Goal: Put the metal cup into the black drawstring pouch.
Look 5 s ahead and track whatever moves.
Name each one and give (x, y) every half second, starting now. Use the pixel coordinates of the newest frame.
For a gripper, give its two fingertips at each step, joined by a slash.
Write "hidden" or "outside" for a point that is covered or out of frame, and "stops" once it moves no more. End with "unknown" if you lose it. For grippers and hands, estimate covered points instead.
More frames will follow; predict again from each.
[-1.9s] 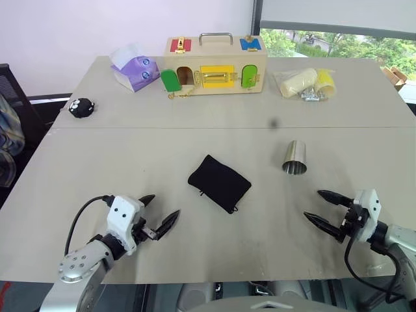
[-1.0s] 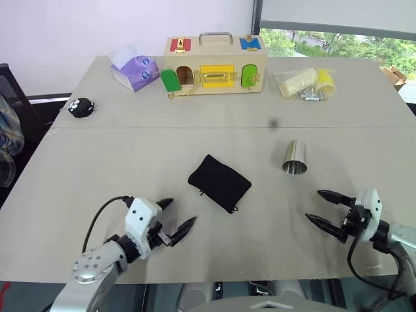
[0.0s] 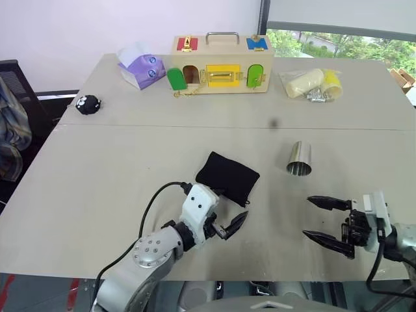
black drawstring pouch: (228, 177) (227, 172) (227, 172) (227, 172) (218, 169) (189, 158) (178, 154) (175, 153) (174, 153) (172, 149) (180, 138)
left gripper: (226, 190)/(248, 211) (222, 187)/(226, 189) (220, 179)/(233, 188) (232, 171)/(252, 187) (228, 167)/(244, 181) (196, 159)/(203, 164) (188, 157)/(202, 167) (176, 156)/(195, 168) (165, 159)/(184, 168) (166, 158)/(173, 162) (173, 143)/(177, 145)
right gripper: (307, 198)/(302, 231) (313, 194)/(308, 227) (312, 194)/(307, 226) (311, 197)/(306, 229) (311, 196)/(305, 228) (309, 190)/(302, 221) (307, 188)/(300, 219) (306, 187)/(299, 218) (306, 187)/(299, 217) (305, 183)/(297, 213) (311, 168)/(294, 188)

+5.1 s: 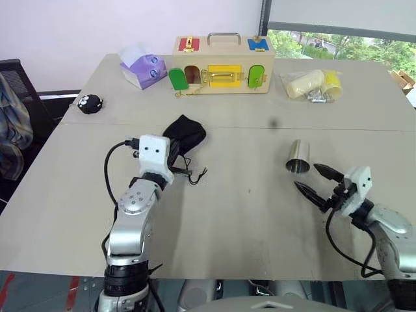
black drawstring pouch: (183, 136) (194, 133) (208, 135) (220, 136) (221, 138) (212, 128) (221, 119) (216, 111) (212, 95) (225, 128) (219, 122)
metal cup: (298, 157) (290, 154) (287, 153) (250, 152) (241, 152) (234, 148) (243, 127) hidden hidden hidden hidden
left gripper: (175, 140)/(179, 142) (184, 133)/(188, 135) (198, 134)/(202, 136) (211, 137)/(213, 139) (217, 139)/(219, 142) (222, 136)/(226, 138) (223, 133)/(226, 135) (222, 126)/(226, 129) (225, 115)/(228, 118) (218, 117)/(222, 120) (211, 112)/(214, 114)
right gripper: (313, 164)/(294, 181) (314, 155)/(292, 168) (299, 151)/(292, 159) (262, 147)/(257, 155) (251, 146)/(247, 154) (239, 141)/(235, 147) (247, 127)/(244, 131) (237, 120)/(234, 124) (231, 112)/(228, 116) (225, 112)/(220, 115) (252, 134)/(232, 148)

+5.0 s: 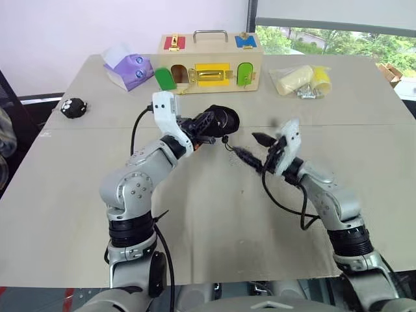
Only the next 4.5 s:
black drawstring pouch: (219, 122) (220, 121) (221, 122) (225, 126) (233, 140) (230, 144) (229, 143) (226, 134) (276, 118) (246, 147)
left gripper: (211, 112)/(214, 114) (213, 111)/(216, 113) (213, 111)/(216, 113) (217, 108)/(222, 110) (226, 97)/(242, 101) (230, 82)/(246, 89) (237, 86)/(244, 90) (239, 109)/(243, 112) (212, 96)/(227, 97) (176, 138)/(191, 140)
right gripper: (252, 134)/(232, 148) (226, 145)/(210, 159) (236, 126)/(233, 129) (271, 62)/(268, 67) (249, 43)/(245, 48) (232, 50)/(228, 55) (229, 51)/(225, 56) (305, 0)/(301, 0) (265, 0)/(261, 0) (270, 83)/(255, 99)

